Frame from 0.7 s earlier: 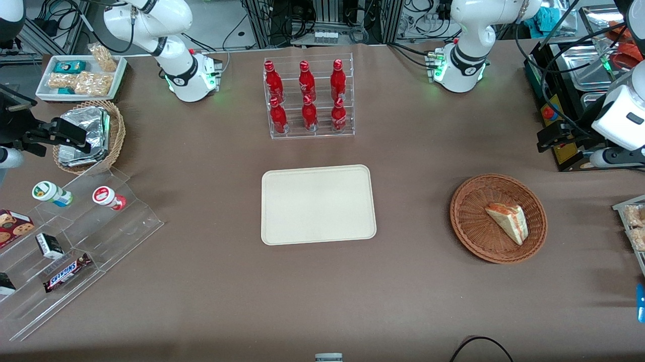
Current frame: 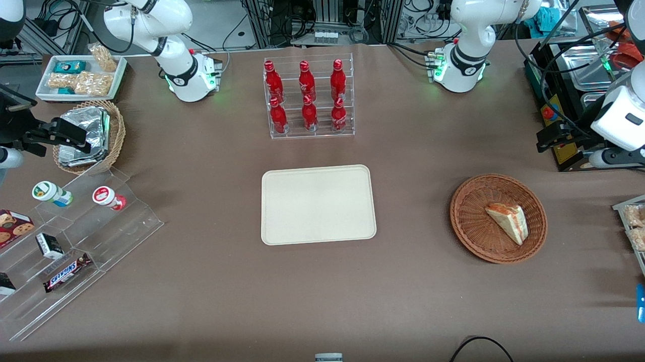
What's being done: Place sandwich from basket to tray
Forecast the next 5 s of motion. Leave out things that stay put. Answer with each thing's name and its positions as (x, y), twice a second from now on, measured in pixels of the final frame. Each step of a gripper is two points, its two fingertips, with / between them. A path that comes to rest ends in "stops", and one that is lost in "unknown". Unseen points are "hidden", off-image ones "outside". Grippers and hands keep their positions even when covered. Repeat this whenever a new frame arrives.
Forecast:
triangular sandwich: (509, 221) (509, 221) (509, 221) (509, 221) (509, 221) (508, 222) (504, 221) (473, 213) (399, 214) (344, 212) (320, 208)
gripper: (540, 149)/(582, 146) (535, 151)/(576, 149) (523, 174)/(559, 171) (512, 197)/(542, 193) (509, 214)/(534, 204) (504, 226)/(518, 206) (502, 216)/(510, 208) (479, 205)/(483, 204) (396, 199)/(400, 199) (340, 198)/(344, 198) (317, 195)/(321, 194)

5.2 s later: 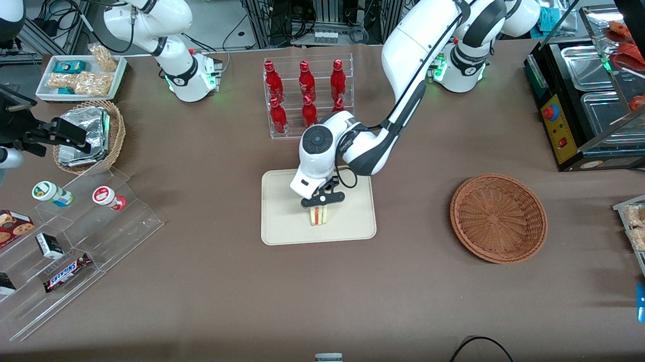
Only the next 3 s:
gripper: (315, 194)/(319, 193) (308, 198)/(325, 193) (317, 191)/(345, 184) (383, 192)/(414, 184) (439, 180)/(473, 178) (479, 154)/(517, 154) (503, 147)/(543, 148)

